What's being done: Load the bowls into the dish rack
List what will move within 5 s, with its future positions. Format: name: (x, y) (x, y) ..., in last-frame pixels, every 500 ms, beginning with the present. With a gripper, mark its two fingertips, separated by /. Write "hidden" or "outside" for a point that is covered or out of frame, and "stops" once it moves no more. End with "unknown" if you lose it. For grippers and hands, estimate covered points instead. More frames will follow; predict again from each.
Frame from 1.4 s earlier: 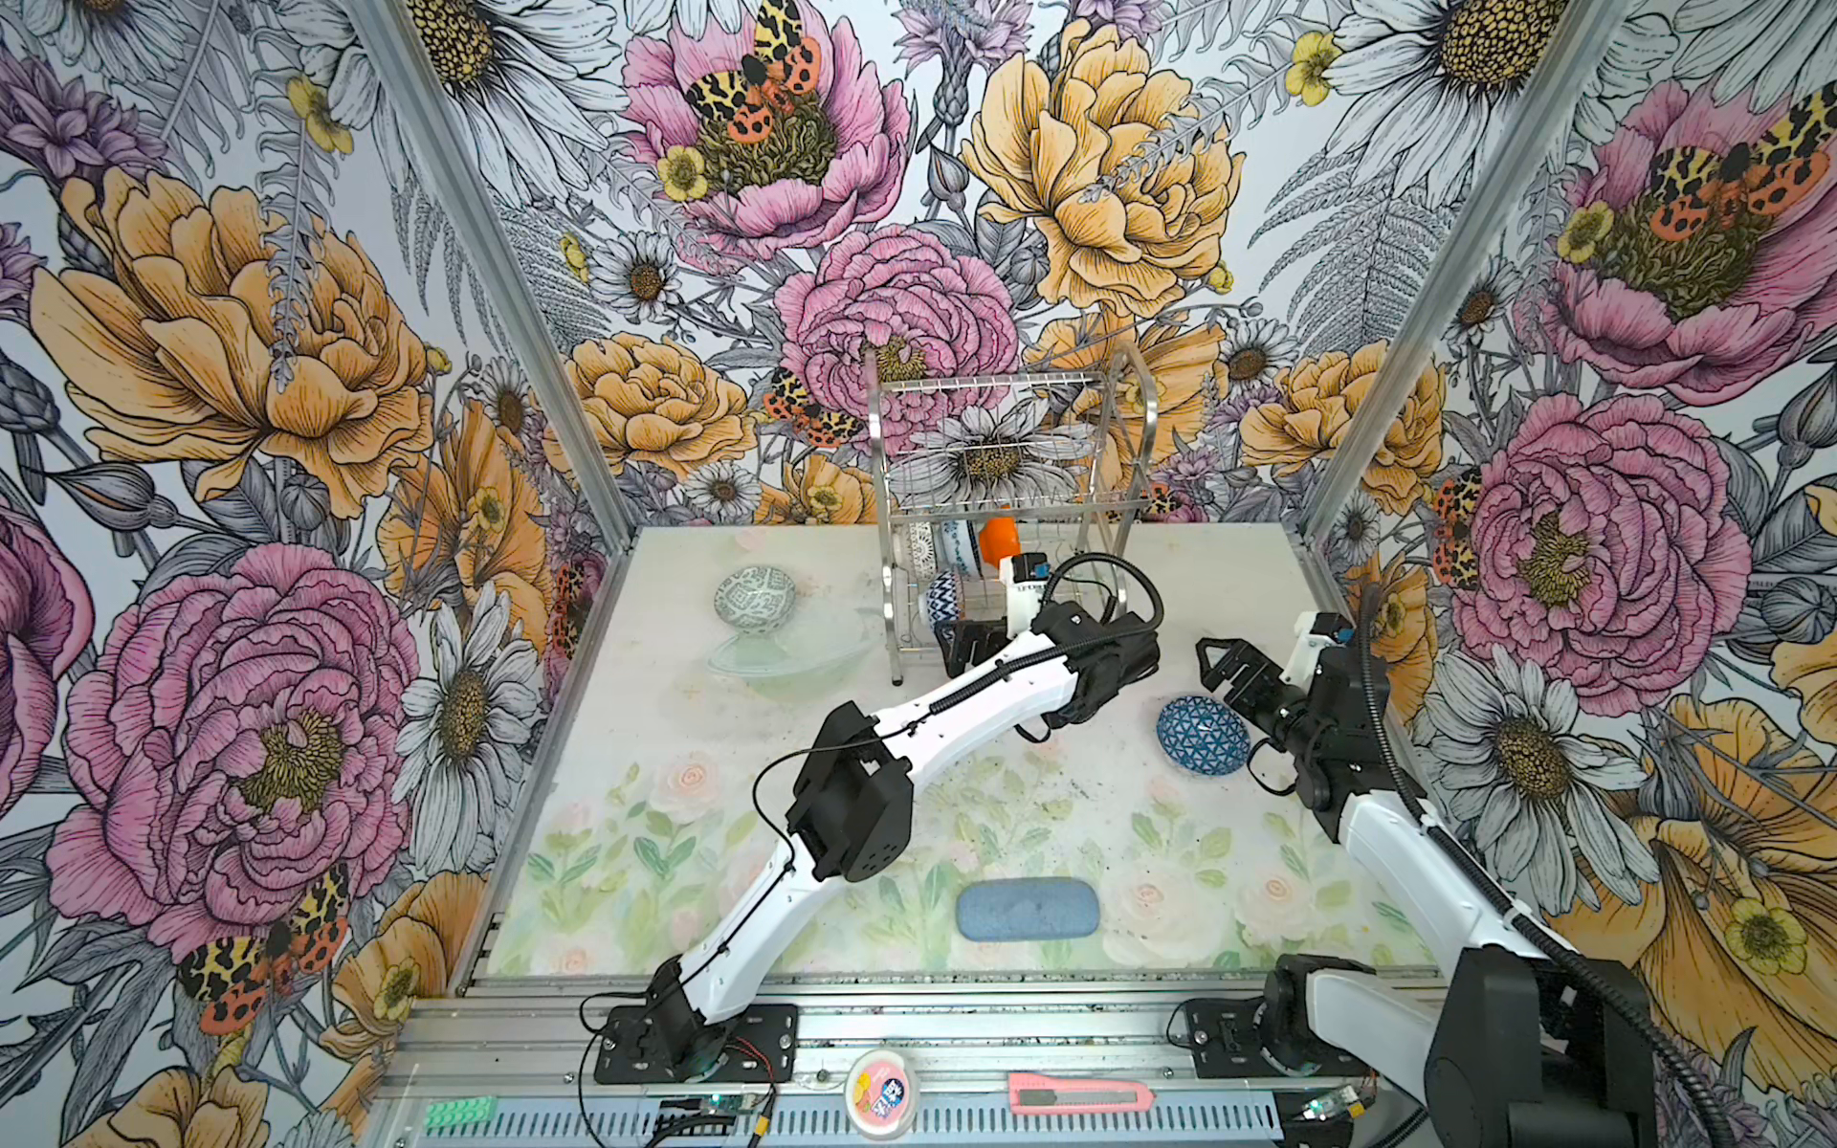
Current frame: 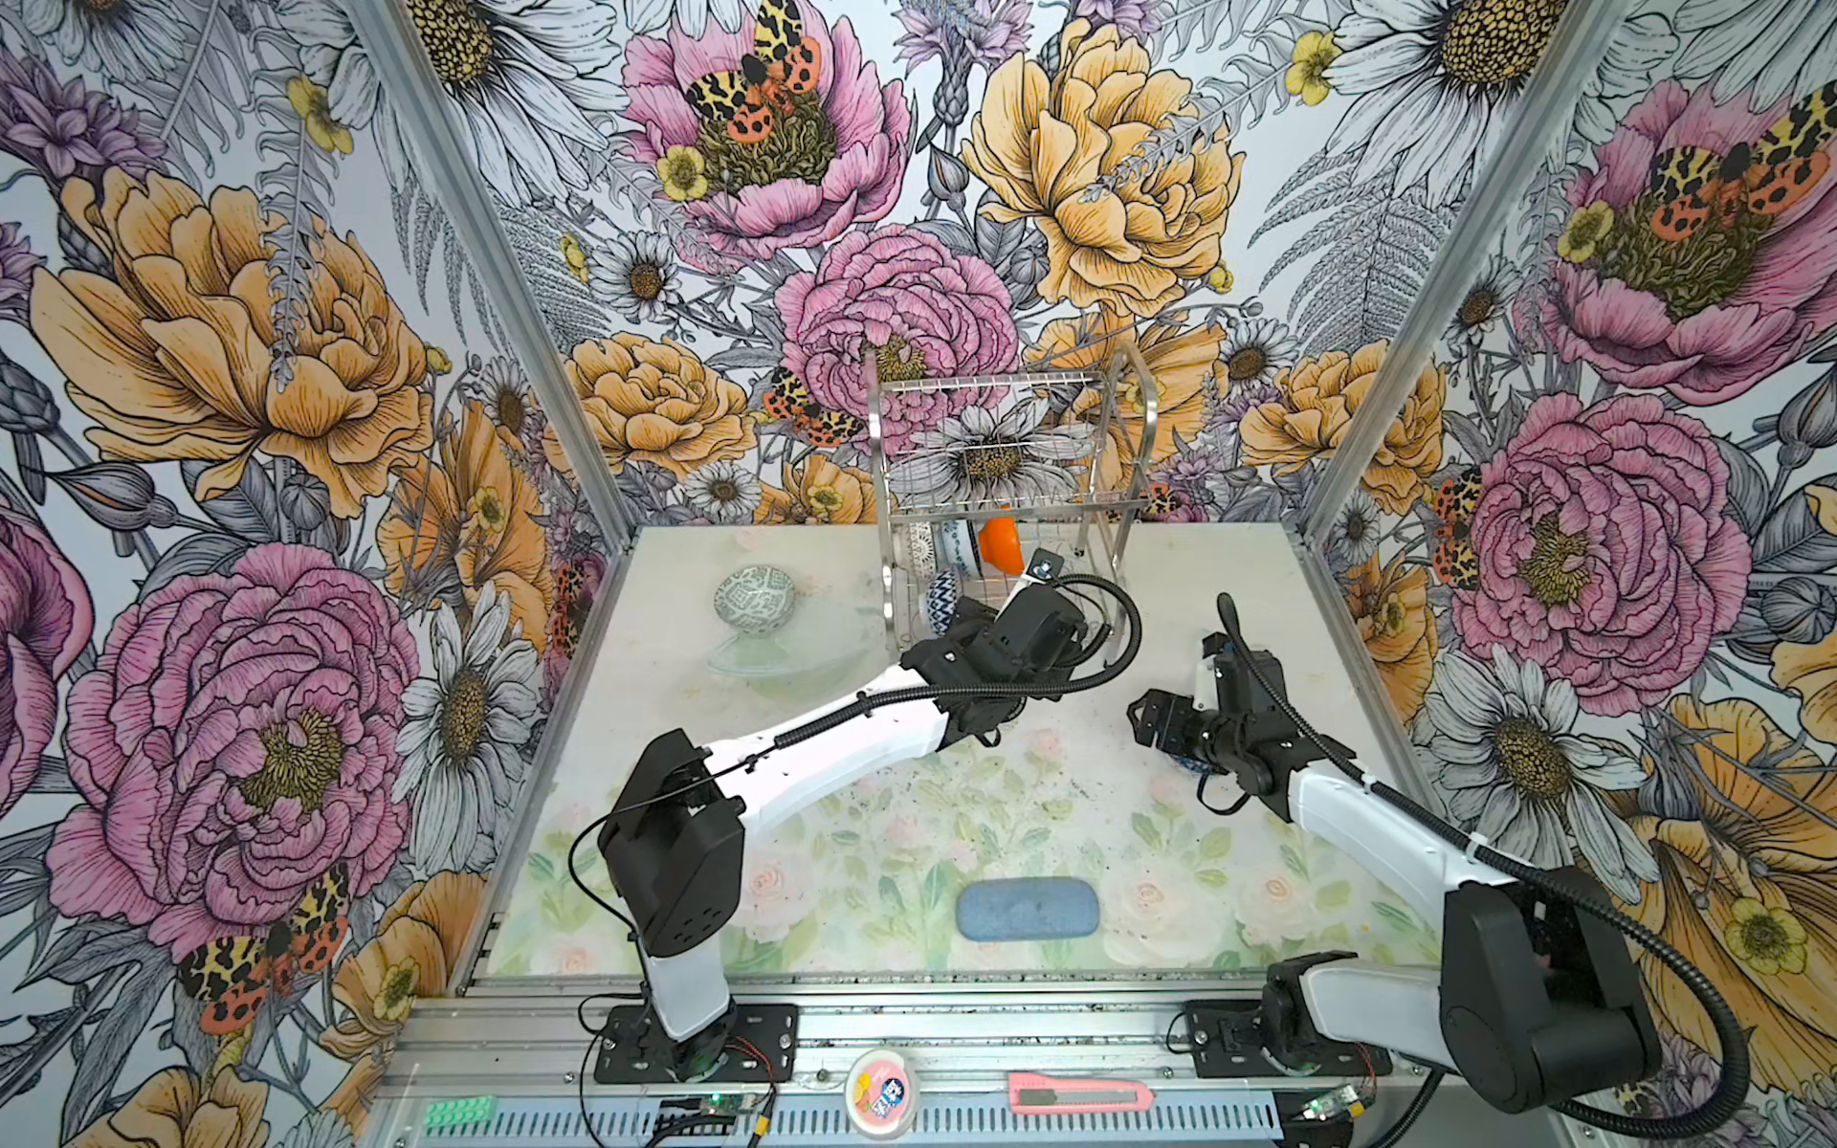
blue and red patterned bowl: (1203, 735) hidden hidden hidden hidden (1142, 717) (1099, 678) (1056, 634) (1030, 611) (1018, 606) (1006, 603)
left gripper: (964, 608)/(982, 637) (980, 625)/(998, 657) (995, 641)/(1015, 676) (1006, 654)/(1026, 692) (1000, 659)/(1020, 694) (985, 651)/(1005, 683) (984, 646)/(1004, 676) (982, 646)/(1002, 674) (979, 643)/(999, 671) stops
right gripper: (1131, 703)/(1137, 738) (1135, 704)/(1140, 738) (1139, 705)/(1143, 738) (1142, 706)/(1145, 738) (1138, 709)/(1140, 730) (1113, 695)/(1118, 710) (1078, 650)/(1084, 662) (1045, 608)/(1051, 617) (1021, 582)/(1024, 591) (1007, 581)/(1010, 589) (996, 579)/(999, 587)

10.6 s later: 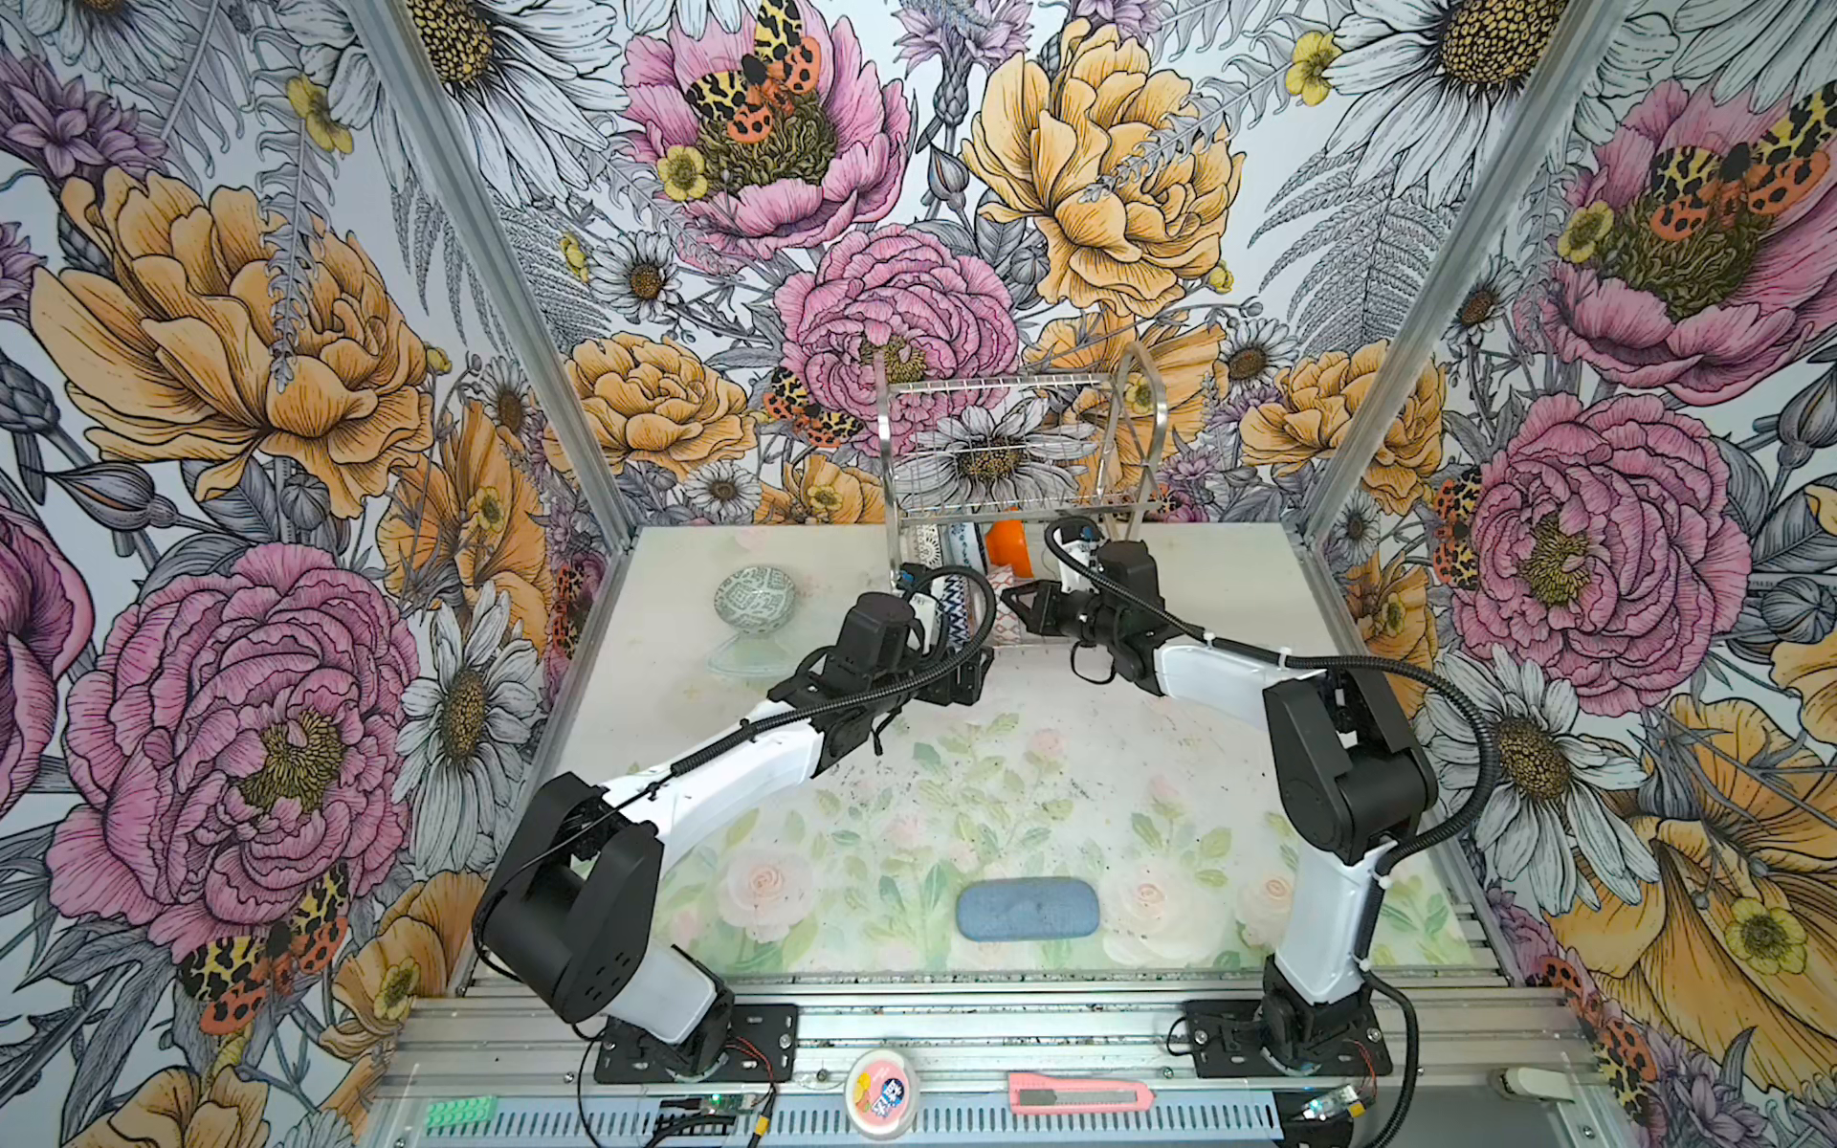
left gripper: (970, 631)/(993, 660) (970, 631)/(993, 660) (970, 631)/(993, 657) (970, 631)/(990, 660) (967, 634)/(990, 663) (953, 631)/(973, 660) (902, 627)/(922, 662) (811, 617)/(836, 653) (743, 591)/(772, 623) (731, 579)/(758, 608) (733, 583)/(758, 608)
right gripper: (999, 591)/(1002, 603) (1002, 591)/(1007, 606) (1005, 594)/(1013, 611) (1013, 594)/(1022, 617) (1016, 594)/(1028, 623) (1022, 594)/(1039, 631) (1024, 604)/(1047, 648) (1037, 608)/(1064, 654) (1034, 614)/(1067, 666) stops

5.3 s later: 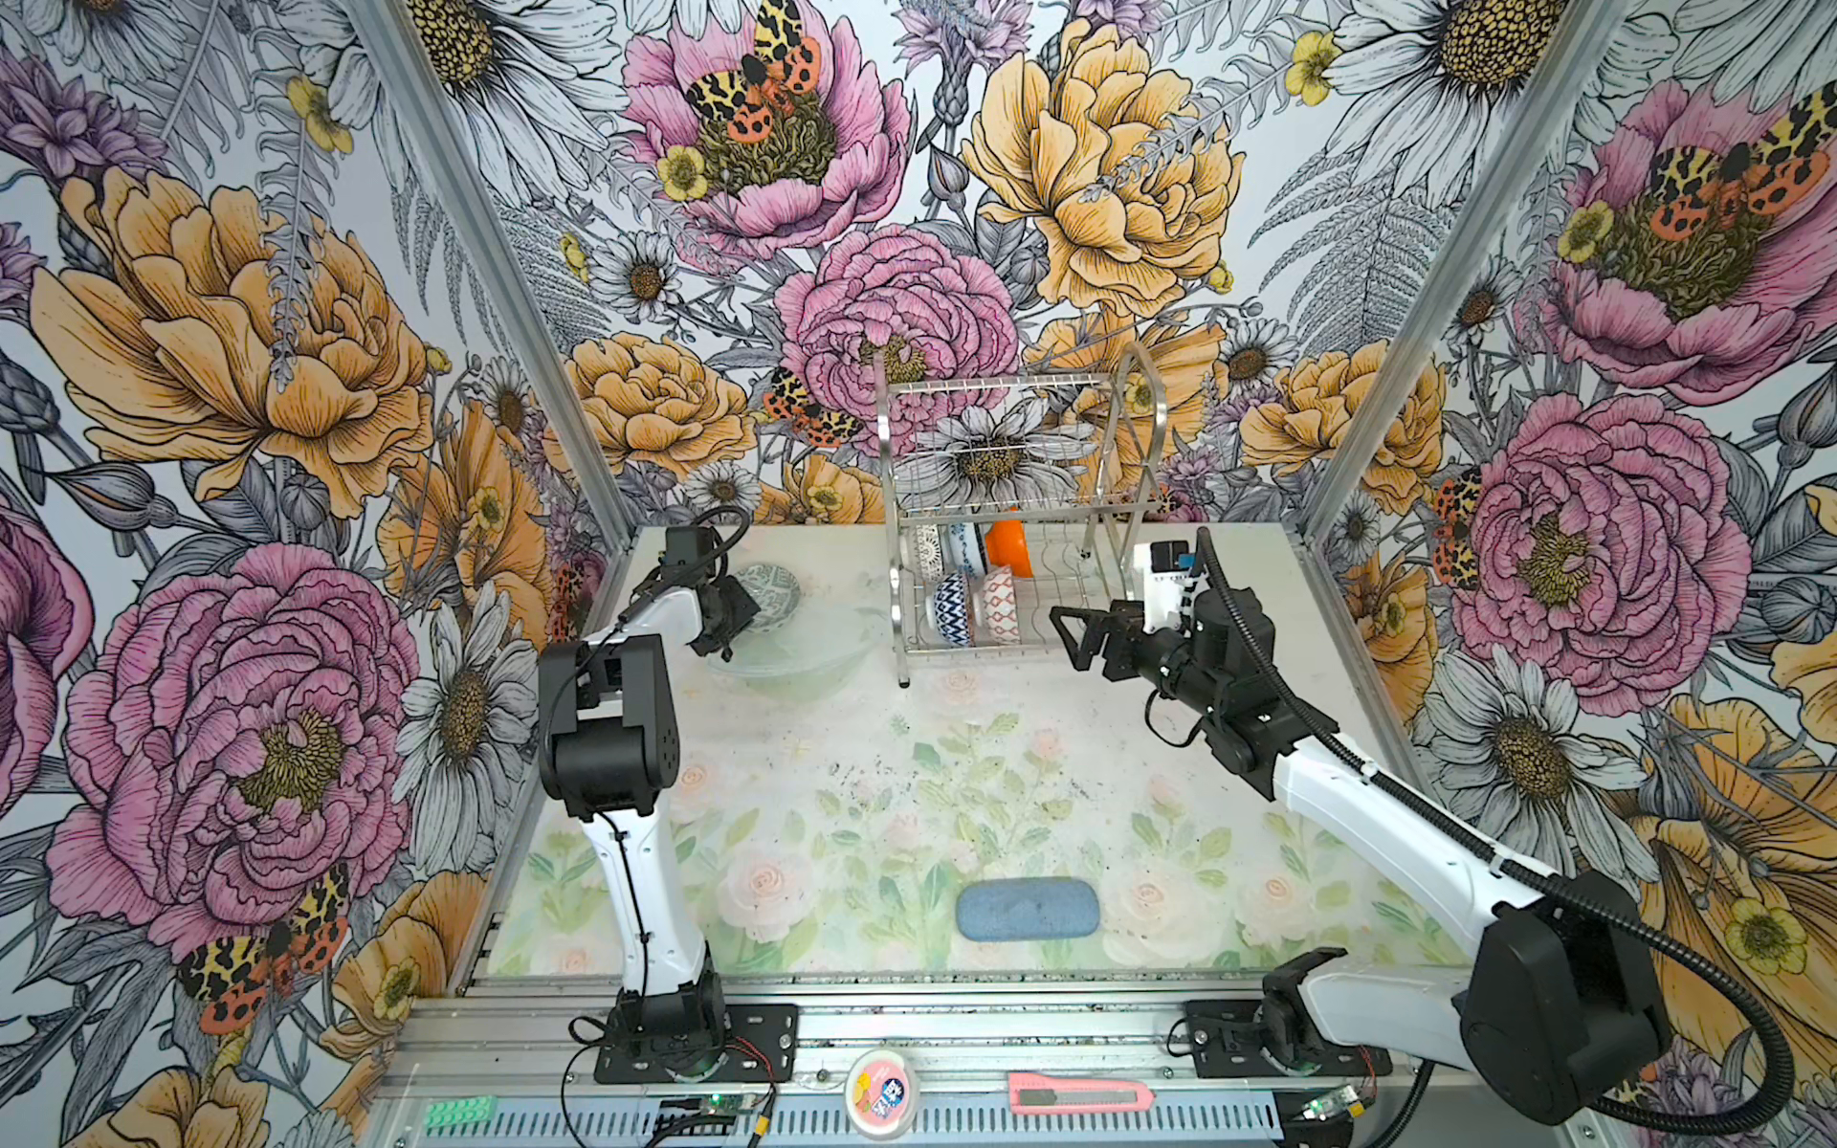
green patterned bowl: (758, 597) (780, 607) (807, 620) (893, 712) (953, 714) (1014, 716) (1062, 717) (1062, 717) (1062, 717) hidden hidden
left gripper: (735, 585)/(758, 608) (751, 598)/(771, 622) (772, 617)/(789, 643) (853, 709)/(867, 732) (918, 709)/(926, 731) (984, 709)/(986, 730) (1037, 703)/(1034, 725) (1024, 674)/(1021, 708) (954, 669)/(957, 708) (927, 682)/(943, 709) (921, 677)/(943, 700)
right gripper: (1051, 608)/(1076, 669) (1057, 610)/(1083, 671) (1059, 614)/(1085, 674) (1068, 620)/(1094, 677) (1080, 631)/(1106, 686) (1092, 642)/(1118, 694) (1099, 657)/(1125, 704) (1078, 683)/(1103, 726) (1033, 710)/(1052, 753) (1012, 723)/(1029, 765) (1008, 728)/(1025, 767)

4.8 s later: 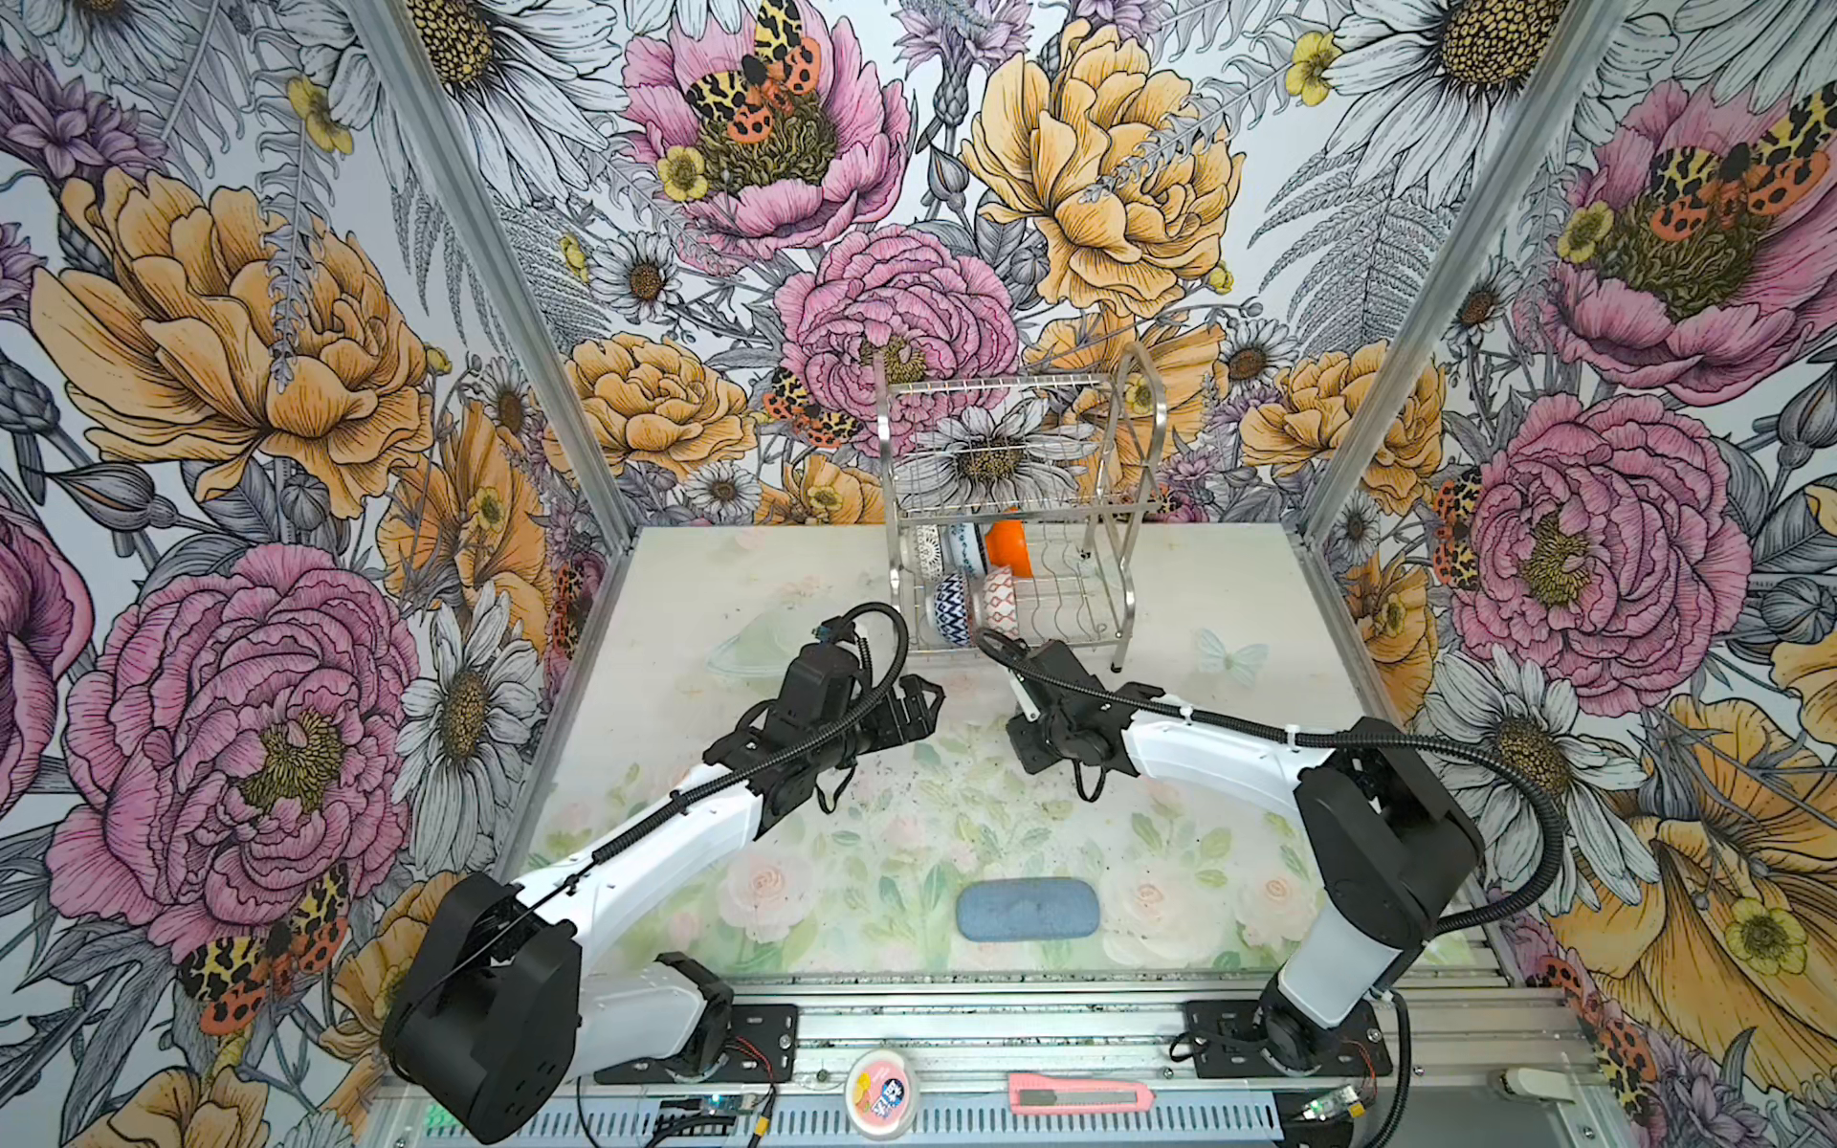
green patterned bowl: hidden hidden hidden hidden (1062, 637) (1071, 594) (1053, 600) (1045, 603) stops
left gripper: (921, 677)/(941, 700) (921, 677)/(944, 700) (921, 677)/(944, 700) (921, 677)/(944, 700) (924, 674)/(950, 695) (959, 660)/(987, 677) (990, 651)/(1019, 669) (1007, 643)/(1036, 660) stops
right gripper: (1010, 726)/(1028, 766) (1005, 732)/(1022, 769) (1005, 729)/(1022, 761) (1005, 726)/(1016, 752) (1030, 646)/(1042, 660) (1053, 588)/(1059, 600) (1036, 588)/(1042, 597) stops

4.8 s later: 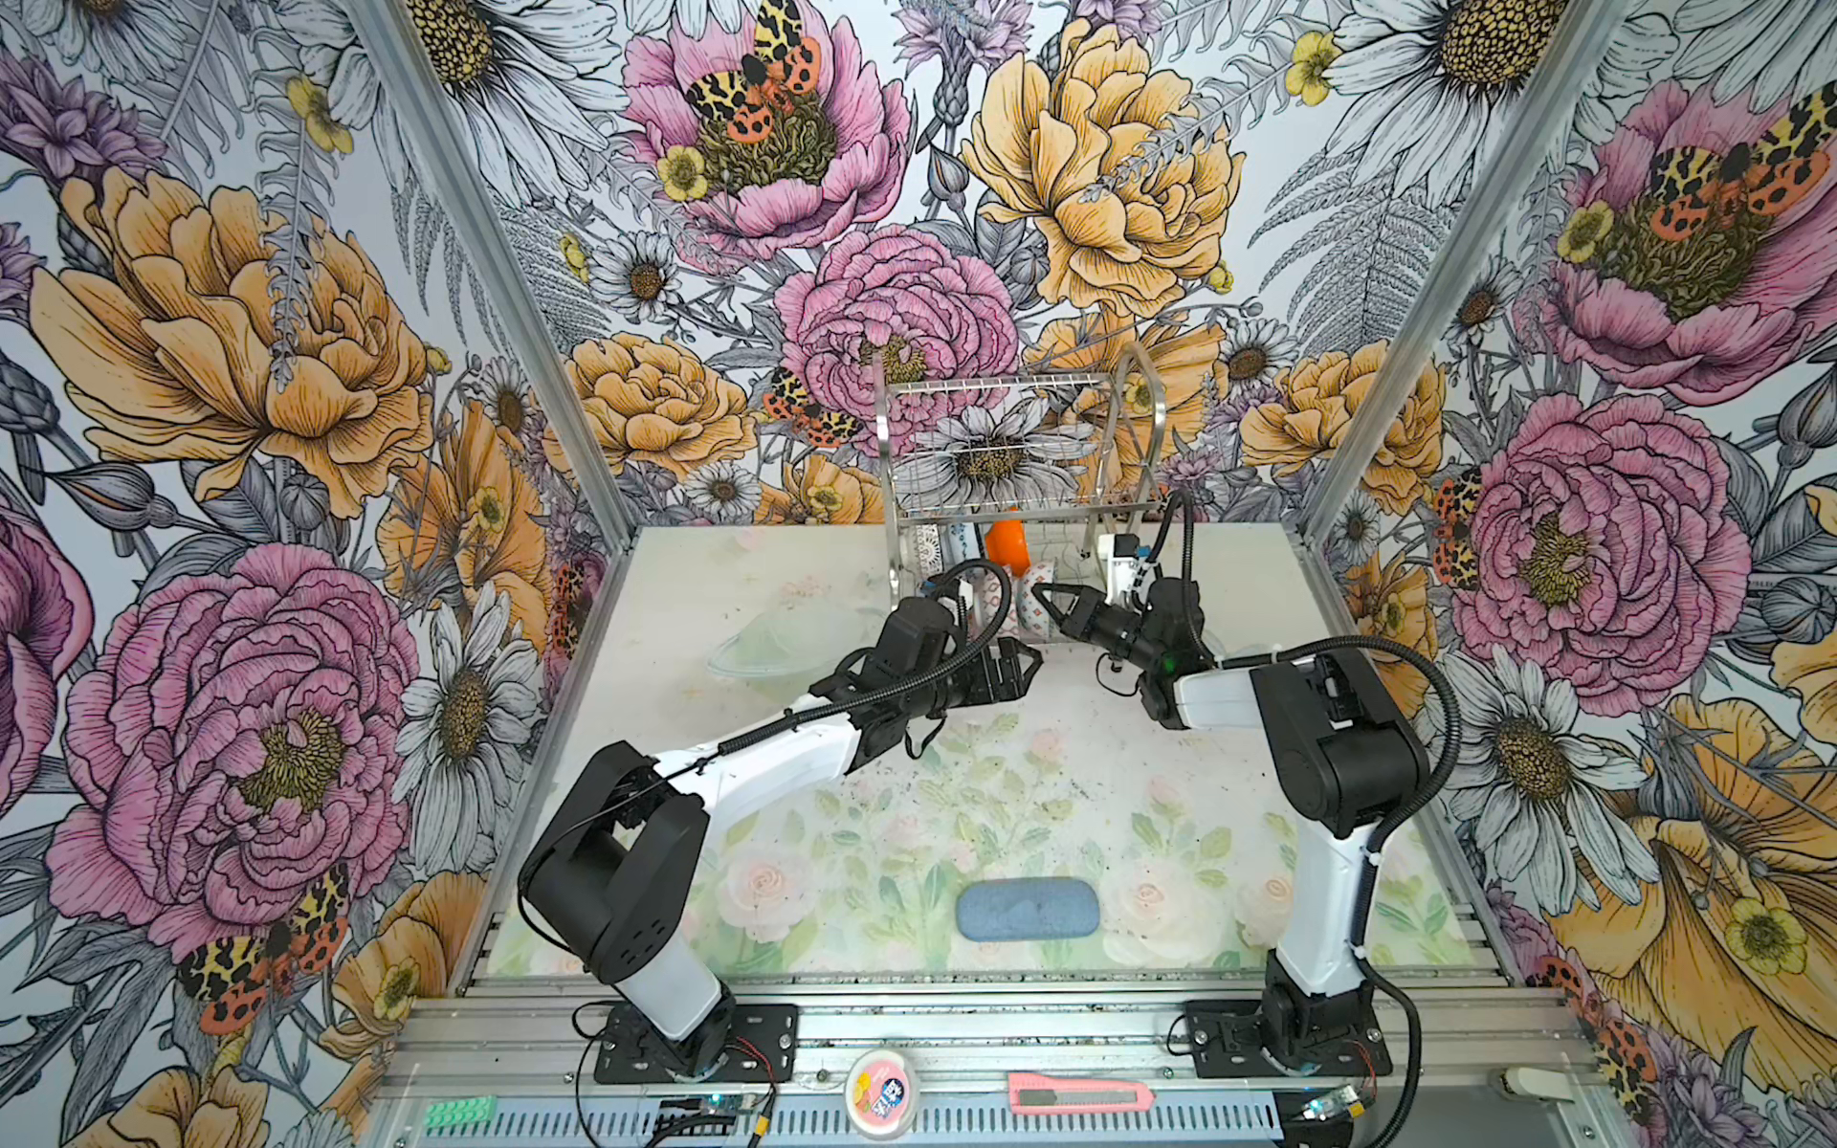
right gripper: (1030, 585)/(1036, 594) (1030, 585)/(1036, 594) (1039, 585)/(1045, 594) (1041, 588)/(1047, 596) (1041, 589)/(1047, 599) (1040, 591)/(1045, 601) (1039, 594)/(1045, 606) (1041, 596)/(1047, 609) (1043, 598)/(1049, 612) (1046, 600)/(1055, 616) (1050, 603)/(1062, 623)

